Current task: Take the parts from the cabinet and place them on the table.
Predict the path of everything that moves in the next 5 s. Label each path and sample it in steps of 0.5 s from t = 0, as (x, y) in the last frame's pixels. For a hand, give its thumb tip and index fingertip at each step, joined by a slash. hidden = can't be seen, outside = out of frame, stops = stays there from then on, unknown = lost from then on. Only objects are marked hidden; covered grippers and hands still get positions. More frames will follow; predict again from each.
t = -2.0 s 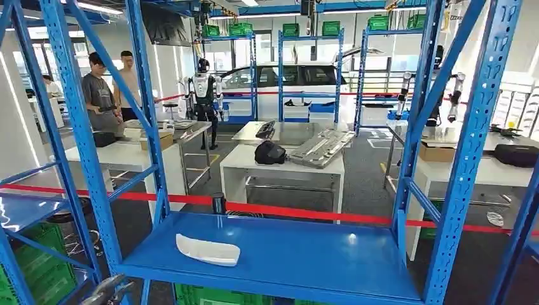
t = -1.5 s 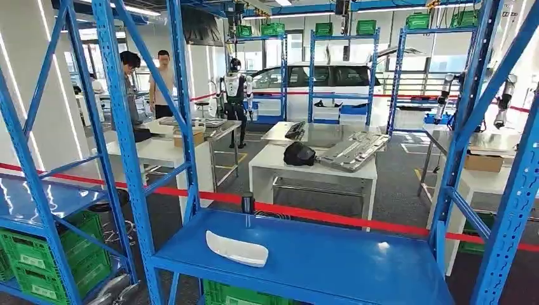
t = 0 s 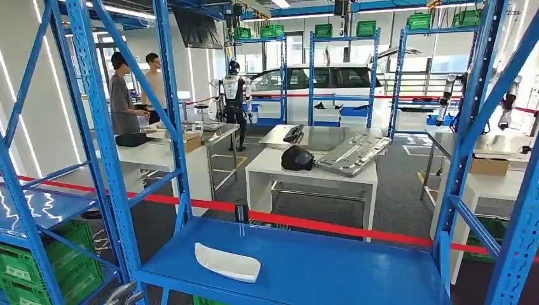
white curved plastic part: (227, 264) (232, 270) (219, 280) (219, 290) (215, 298) (208, 304) (192, 304) hidden hidden hidden hidden
left robot hand: (143, 293)/(135, 284) (163, 293)/(156, 283) (163, 295)/(158, 285) (158, 296)/(152, 285) (151, 291)/(144, 280) (145, 288)/(137, 277) (135, 289)/(126, 278) (133, 292)/(126, 281) outside outside outside

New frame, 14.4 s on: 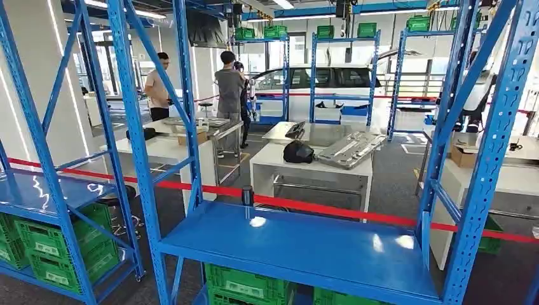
human hand on the left: outside outside outside outside outside outside outside outside (79, 223)/(73, 228) (122, 213)/(115, 218) (164, 203)/(158, 207)
human hand on the right: outside outside outside outside outside outside (3, 78)/(0, 83) (51, 79)/(44, 83) (105, 79)/(95, 81) (152, 76)/(142, 78) (198, 74)/(189, 76)

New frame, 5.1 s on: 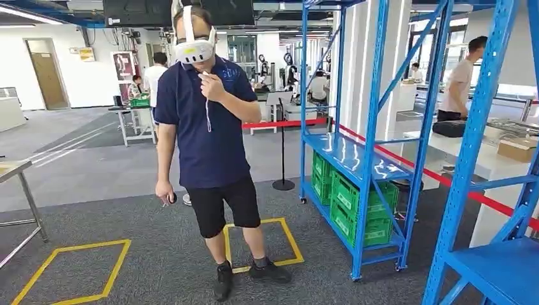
human hand on the left: (173, 201)/(167, 205) (209, 199)/(203, 202) (245, 197)/(240, 200) (281, 195)/(276, 197) (315, 196)/(309, 198) (381, 209)/(374, 211) (454, 235)/(445, 236) (513, 256)/(502, 257) outside outside outside
human hand on the right: (207, 73)/(199, 75) (248, 73)/(240, 75) (290, 73)/(281, 74) (331, 72)/(322, 74) (376, 71)/(364, 73) (470, 74)/(451, 76) outside outside outside outside outside

